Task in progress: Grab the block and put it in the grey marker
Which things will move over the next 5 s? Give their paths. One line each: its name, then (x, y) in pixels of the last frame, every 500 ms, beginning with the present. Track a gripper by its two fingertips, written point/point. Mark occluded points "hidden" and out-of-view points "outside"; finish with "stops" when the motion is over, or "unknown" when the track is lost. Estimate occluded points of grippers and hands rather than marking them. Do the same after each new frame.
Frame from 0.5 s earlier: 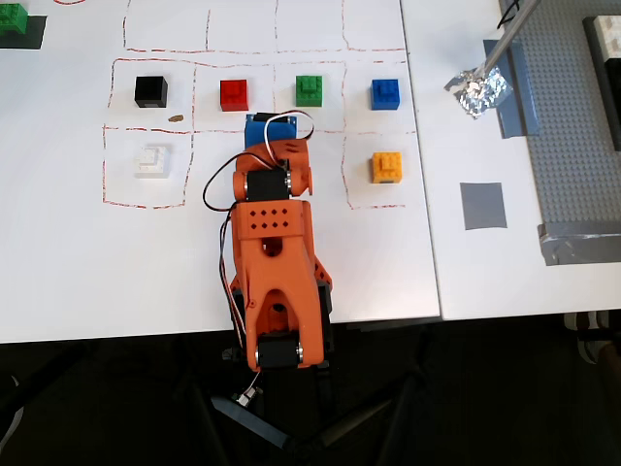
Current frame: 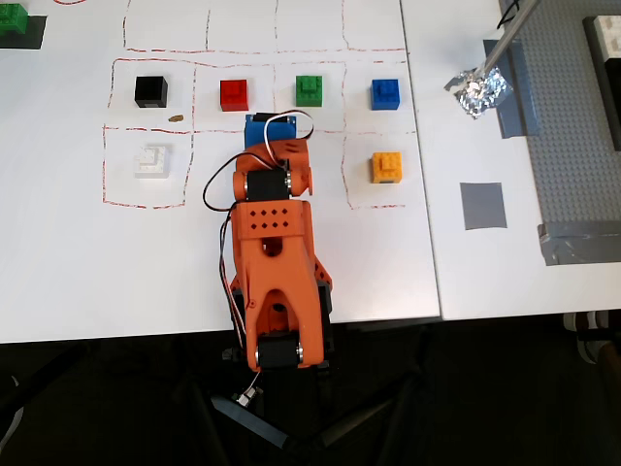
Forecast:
gripper: (275, 133)/(275, 133) (275, 133)/(275, 133) (276, 145)/(276, 145) (293, 129)/(293, 129) (346, 137)/(346, 137) (355, 153)/(403, 142) (361, 162)/(421, 158) (366, 167)/(421, 165) (366, 172)/(391, 172) (371, 169)/(391, 158) (402, 178)/(409, 154)

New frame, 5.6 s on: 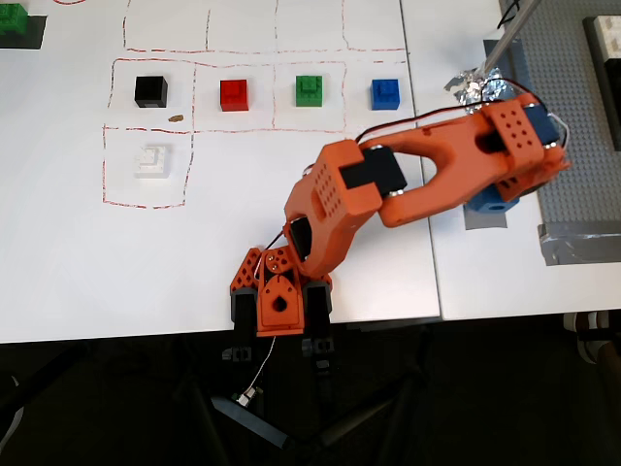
gripper: (463, 209)/(463, 184) (483, 223)/(482, 198) (484, 227)/(483, 196) (475, 224)/(476, 163) (402, 181)/(399, 145) (319, 128)/(319, 128) (276, 125)/(276, 125) (271, 126)/(271, 126) stops

